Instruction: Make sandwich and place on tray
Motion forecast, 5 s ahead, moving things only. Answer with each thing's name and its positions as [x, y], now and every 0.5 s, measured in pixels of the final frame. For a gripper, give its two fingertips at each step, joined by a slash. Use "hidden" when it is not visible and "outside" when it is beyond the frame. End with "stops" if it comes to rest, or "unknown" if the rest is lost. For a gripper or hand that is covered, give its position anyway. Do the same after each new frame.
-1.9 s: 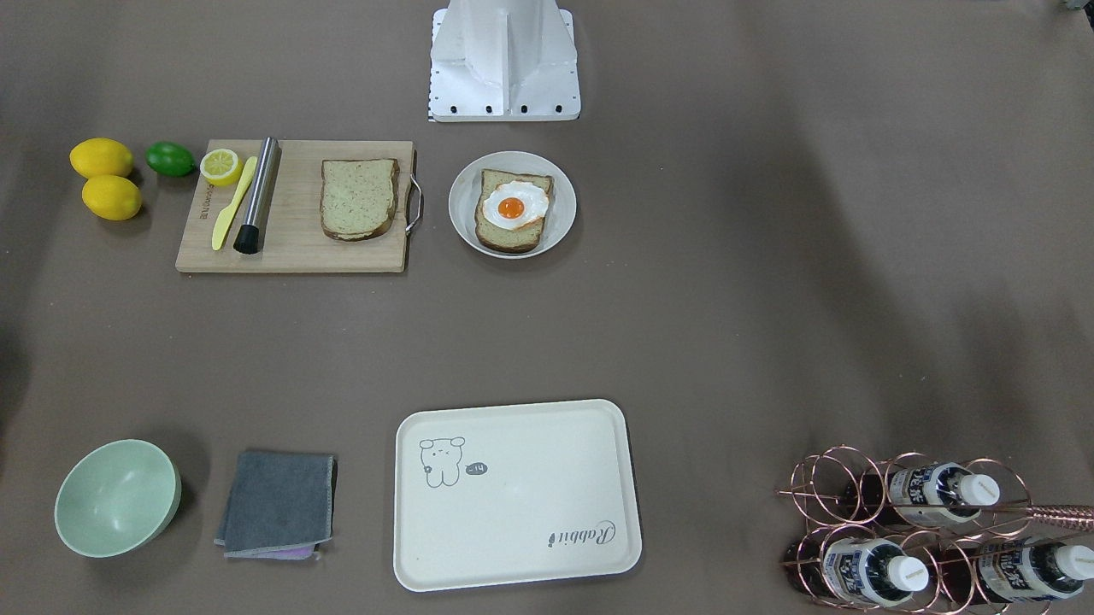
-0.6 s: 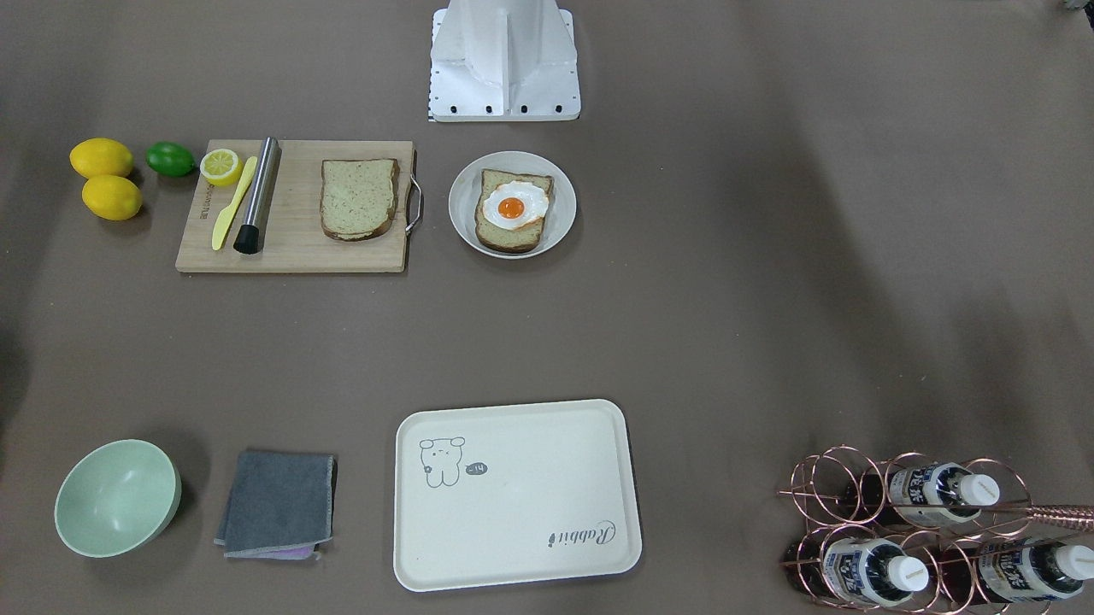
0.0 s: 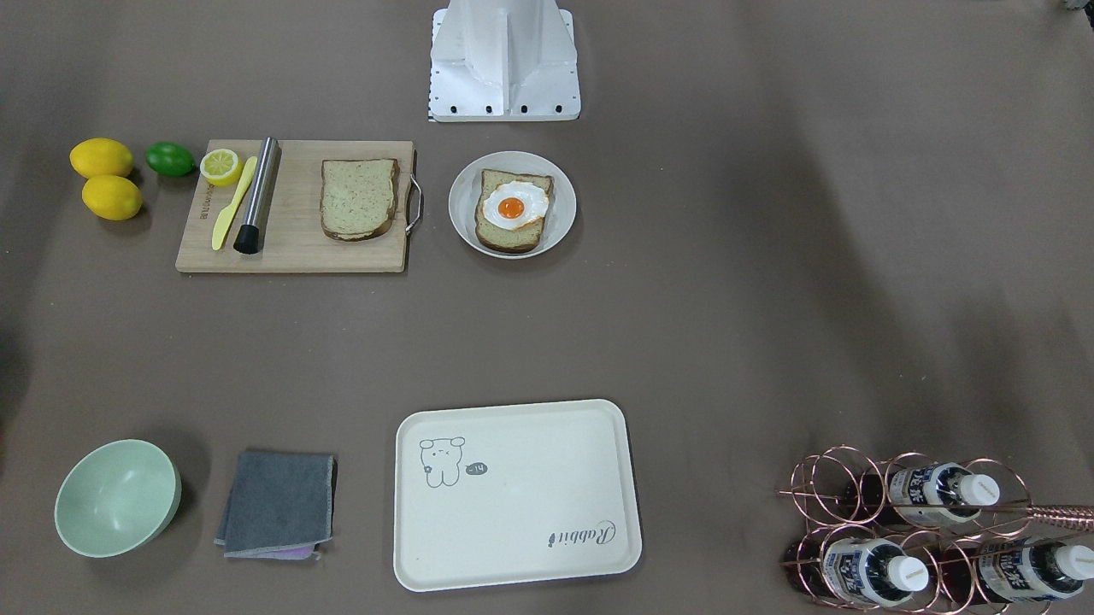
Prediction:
robot's left gripper: outside outside outside outside outside outside/[1042, 265] [974, 284]/[911, 256] [833, 246]/[780, 218] [713, 228]/[664, 204] [636, 210]/[587, 188] [626, 208]/[577, 186]
robot's right gripper: outside outside outside outside outside outside [47, 271]/outside [197, 234]/[137, 245] [297, 206]/[243, 216] [342, 190]/[290, 200] [341, 178]/[291, 191]

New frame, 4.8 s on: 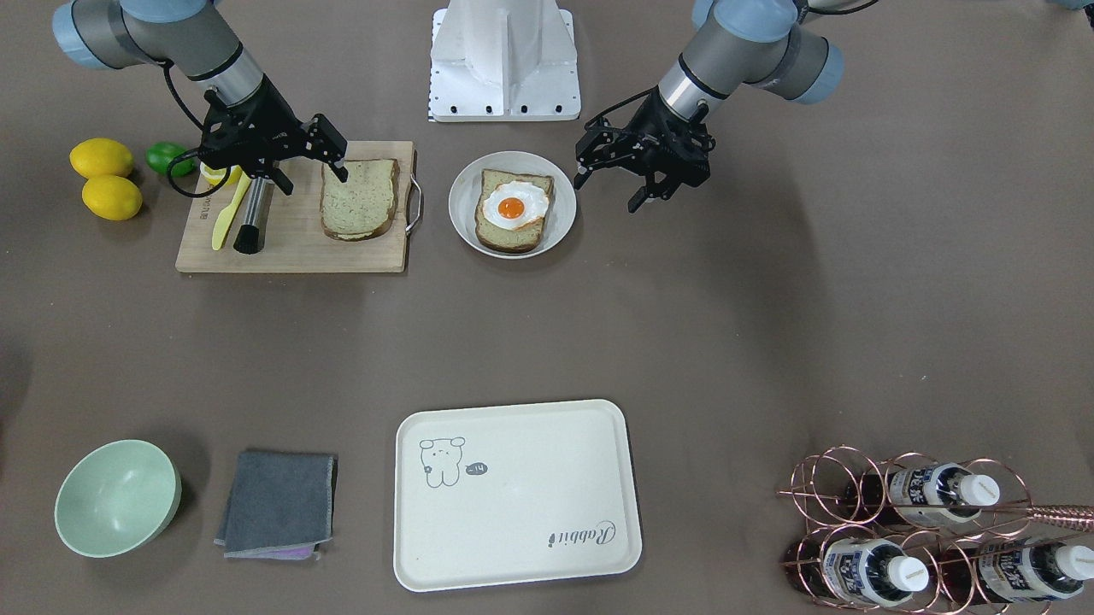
plain bread slice: [359, 198] [359, 198] [359, 197] [359, 196] [359, 195] [378, 191] [403, 187] [431, 183] [494, 188] [507, 189] [514, 190]
robot's left gripper: [628, 209]/[578, 187] [625, 208]/[575, 186] [624, 209]/[575, 187] [625, 209]/[575, 187] [625, 209]/[575, 187] [625, 208]/[575, 185] [627, 205]/[577, 182] [645, 202]/[596, 179] [660, 203]/[611, 181] stops
robot's right gripper: [344, 182]/[293, 194] [339, 175]/[291, 188] [339, 180]/[309, 187] [345, 175]/[318, 182] [339, 178]/[329, 181] [339, 173]/[334, 175] [349, 158]/[347, 159] [402, 151]/[399, 152] [469, 155]/[466, 156] [491, 156]/[488, 157] [490, 160]/[487, 161]

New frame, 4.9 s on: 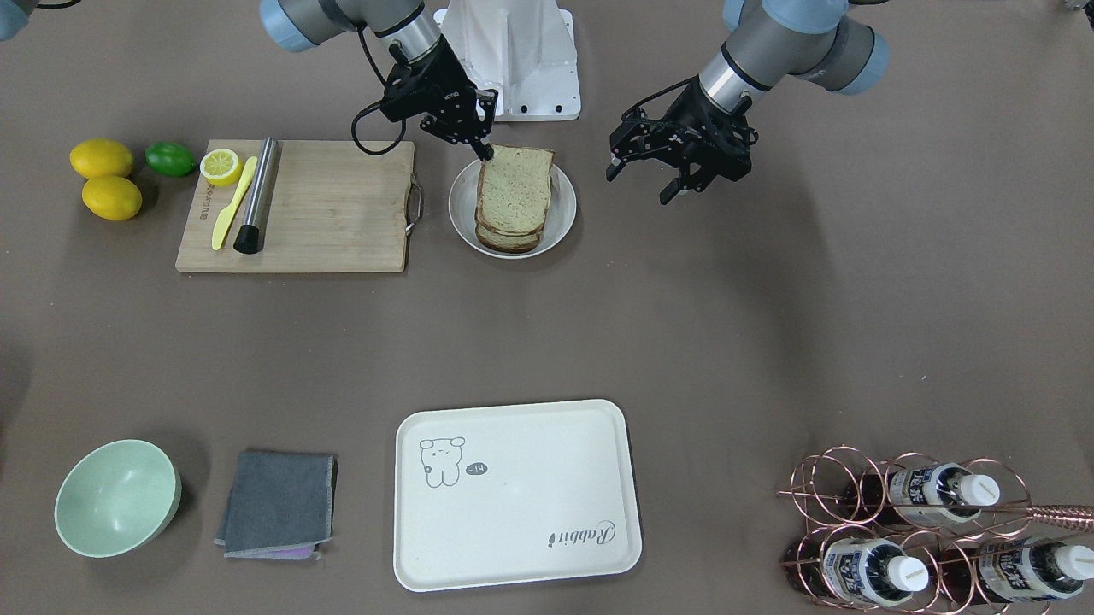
plain bread slice: [515, 190] [514, 192] [513, 193] [513, 195] [513, 195] [513, 195] [513, 195] [513, 195] [513, 196] [511, 202] [512, 215]
bread slice with fried egg: [513, 210] [513, 210] [513, 210] [513, 210] [513, 210] [513, 210] [513, 210] [513, 210] [513, 212] [512, 218] [514, 232]
robot's left gripper: [660, 200]/[610, 178] [659, 200]/[610, 178] [654, 199]/[605, 177] [640, 192]/[591, 171] [621, 194]/[573, 175] [604, 192]/[556, 174] [601, 200]/[565, 188] [580, 210]/[562, 204] [576, 215]/[560, 210] [571, 214]/[569, 214] [580, 225]/[579, 225]
robot's right gripper: [490, 160]/[488, 160] [492, 165]/[467, 173] [431, 199]/[378, 211] [257, 259]/[191, 266] outside outside outside stops

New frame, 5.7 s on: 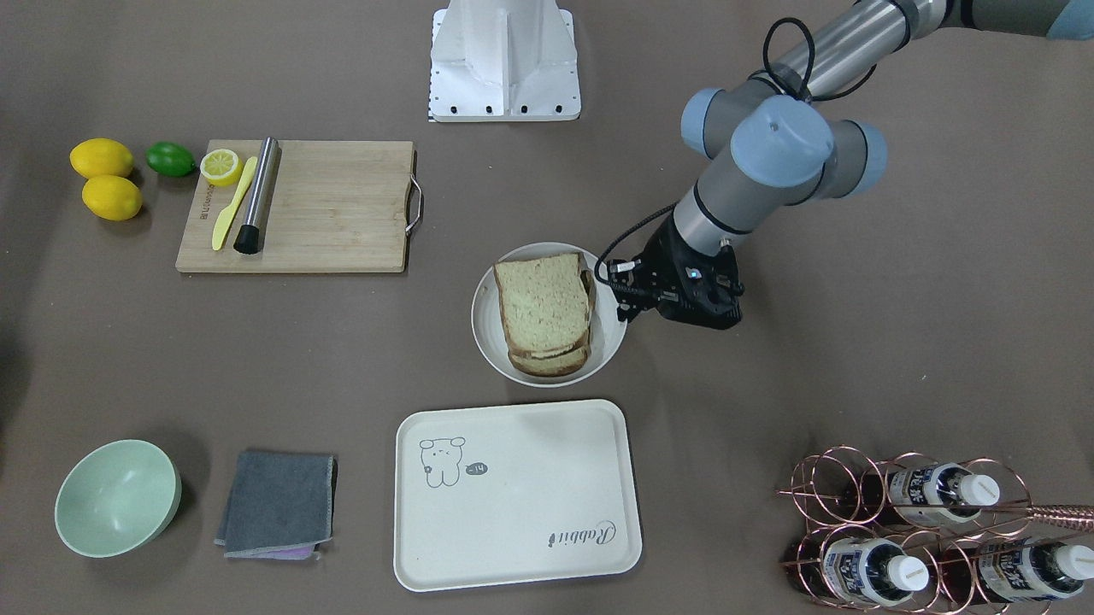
plain bread slice: [544, 304] [528, 382] [512, 460] [514, 489] [527, 486] stops
round white plate: [549, 314] [537, 393] [526, 471] [525, 502] stops
bread slice with fried egg: [549, 325] [537, 402] [524, 480] [524, 510] [532, 508] stops
robot's left gripper: [624, 316]/[622, 316] [626, 433]/[624, 433] [605, 488]/[603, 488] [621, 493]/[594, 489] [674, 442]/[608, 427] [728, 343]/[662, 328] [854, 255]/[790, 243] [1053, 219]/[982, 202] outside outside outside

